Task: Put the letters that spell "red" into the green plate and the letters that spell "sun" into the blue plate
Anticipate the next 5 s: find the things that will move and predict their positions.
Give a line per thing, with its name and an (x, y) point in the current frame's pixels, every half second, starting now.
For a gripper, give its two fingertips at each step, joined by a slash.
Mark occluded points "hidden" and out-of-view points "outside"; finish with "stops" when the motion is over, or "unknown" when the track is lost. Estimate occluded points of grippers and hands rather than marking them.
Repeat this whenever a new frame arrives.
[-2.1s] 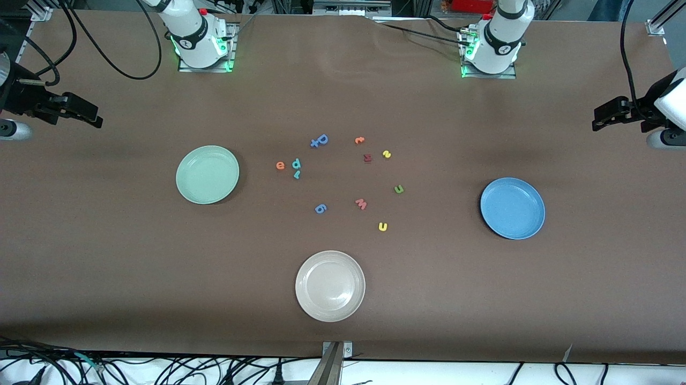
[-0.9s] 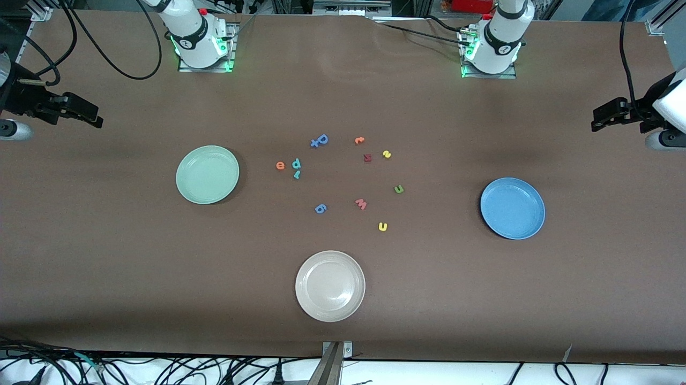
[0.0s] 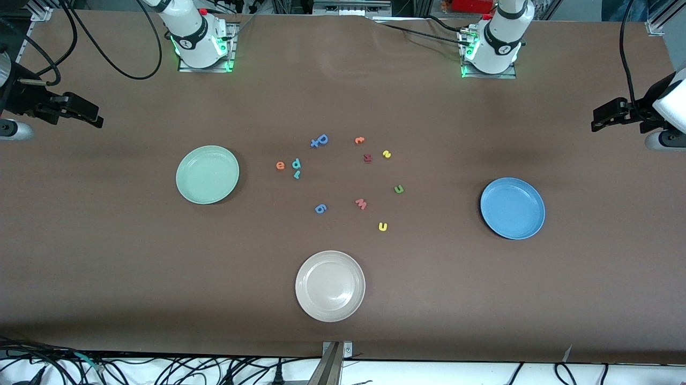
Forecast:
robot's right gripper: (60, 121)/(100, 124) (60, 121)/(100, 124) (60, 121)/(100, 124) (60, 121)/(100, 124) (60, 121)/(100, 124) (60, 121)/(100, 124) (60, 121)/(100, 124) (60, 121)/(100, 124) (60, 121)/(100, 124) (60, 121)/(100, 124) (76, 128)/(115, 130)

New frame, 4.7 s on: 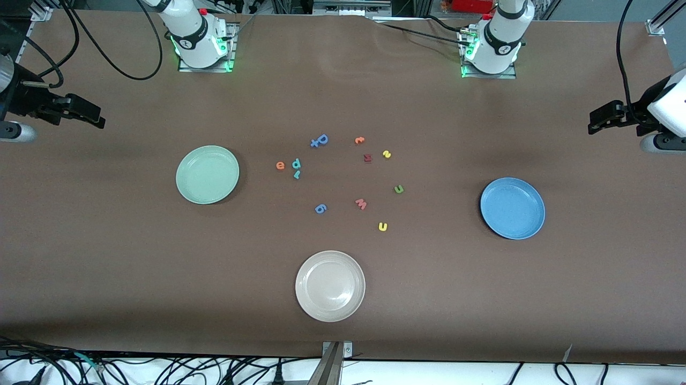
robot's left gripper: (591, 130)/(636, 131) (590, 130)/(635, 132) (587, 131)/(632, 133) (585, 132)/(630, 134) (561, 137)/(604, 140) (498, 159)/(537, 158) (424, 174)/(455, 167) (386, 179)/(412, 169) (385, 191)/(410, 183) stops
robot's right gripper: (62, 122)/(102, 125) (94, 142)/(133, 142) (151, 161)/(188, 158) (235, 166)/(268, 166) (270, 171)/(299, 169) (284, 165)/(307, 164) (286, 167)/(306, 166) (289, 166)/(305, 165) (293, 165)/(301, 165) (258, 167)/(267, 167) (199, 171)/(208, 169)

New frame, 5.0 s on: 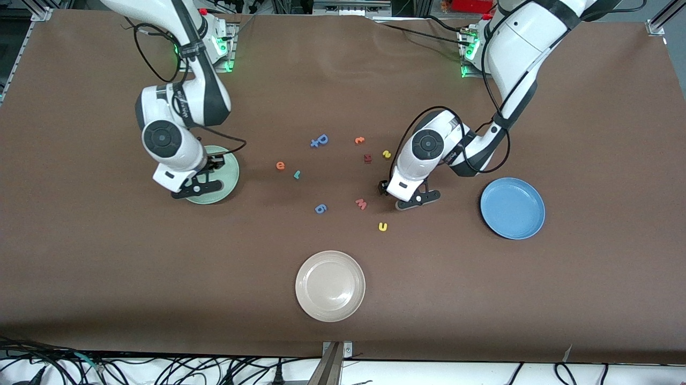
teal letter r: (297, 174) (297, 174) (297, 174) (297, 174) (297, 174) (297, 174) hidden hidden (317, 148) (317, 148) hidden
robot's left gripper: (386, 192)/(408, 186) (394, 192)/(402, 190) (399, 203)/(406, 201) (451, 217)/(459, 215) (501, 216)/(510, 217) (483, 214)/(511, 216) (416, 217)/(445, 218) (387, 225)/(416, 229) (381, 230)/(409, 235) (377, 229)/(404, 233) (376, 227)/(394, 230)
robot's right gripper: (201, 172)/(210, 170) (194, 176)/(202, 174) (192, 176)/(204, 174) (186, 179)/(215, 173) (209, 174)/(238, 169) (256, 167)/(283, 170) (287, 176)/(305, 181) (298, 180)/(306, 182) (300, 180)/(301, 180) (297, 175)/(303, 178) (307, 161)/(322, 167)

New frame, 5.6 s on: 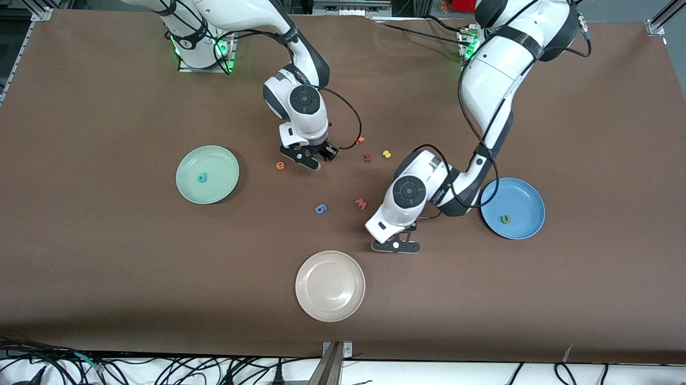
robot's left gripper: (385, 230)/(393, 231) (442, 231)/(450, 231) (496, 220)/(505, 221) (511, 214)/(531, 216) (462, 208)/(491, 208) (425, 201)/(454, 197) (398, 180)/(425, 174) (385, 163)/(410, 156) (381, 159)/(405, 150) stops
robot's right gripper: (312, 152)/(325, 159) (311, 148)/(324, 155) (313, 146)/(326, 153) (311, 147)/(324, 153) (310, 148)/(322, 154) (311, 147)/(322, 153) (313, 147)/(323, 151) (317, 148)/(321, 150) (296, 157)/(301, 159) (242, 174)/(247, 175) (203, 173)/(211, 173)

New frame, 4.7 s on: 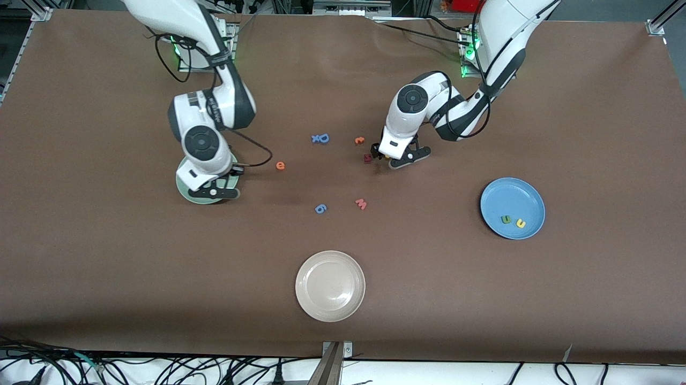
robot's left gripper: (379, 156)/(400, 148) (382, 156)/(399, 149) (381, 154)/(390, 150) (382, 154)/(389, 151) (383, 155)/(389, 152) (384, 155)/(389, 153) (390, 164)/(396, 161) (422, 190)/(429, 187) (480, 204)/(488, 202) (521, 209)/(530, 208) (518, 215)/(547, 213)
robot's right gripper: (219, 175)/(225, 175) (199, 172)/(217, 172) (235, 165)/(262, 168) (263, 167)/(286, 170) (269, 169)/(288, 172) (276, 170)/(284, 171) (270, 169)/(278, 170) (232, 174)/(241, 174) (198, 177)/(206, 175) (191, 177)/(199, 175) (186, 177)/(204, 173)

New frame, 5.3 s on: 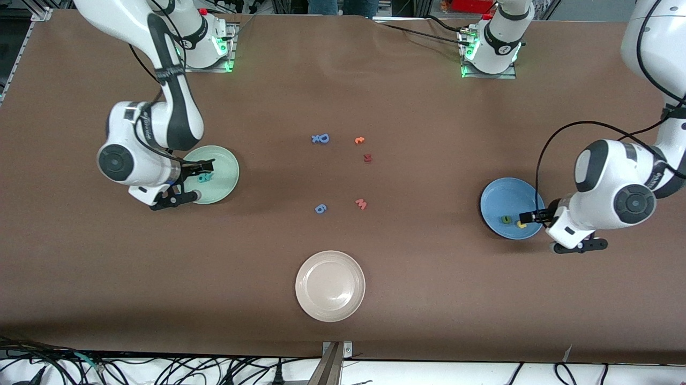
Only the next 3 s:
robot's left gripper: (525, 218)/(556, 215) (548, 209)/(580, 209) (578, 175)/(615, 176) (591, 147)/(635, 148) (591, 148)/(635, 148) (585, 151)/(629, 151) (584, 152)/(627, 152)
robot's right gripper: (179, 177)/(207, 170) (134, 151)/(168, 145) (101, 143)/(139, 138) (71, 140)/(115, 135) (54, 124)/(96, 124) stops

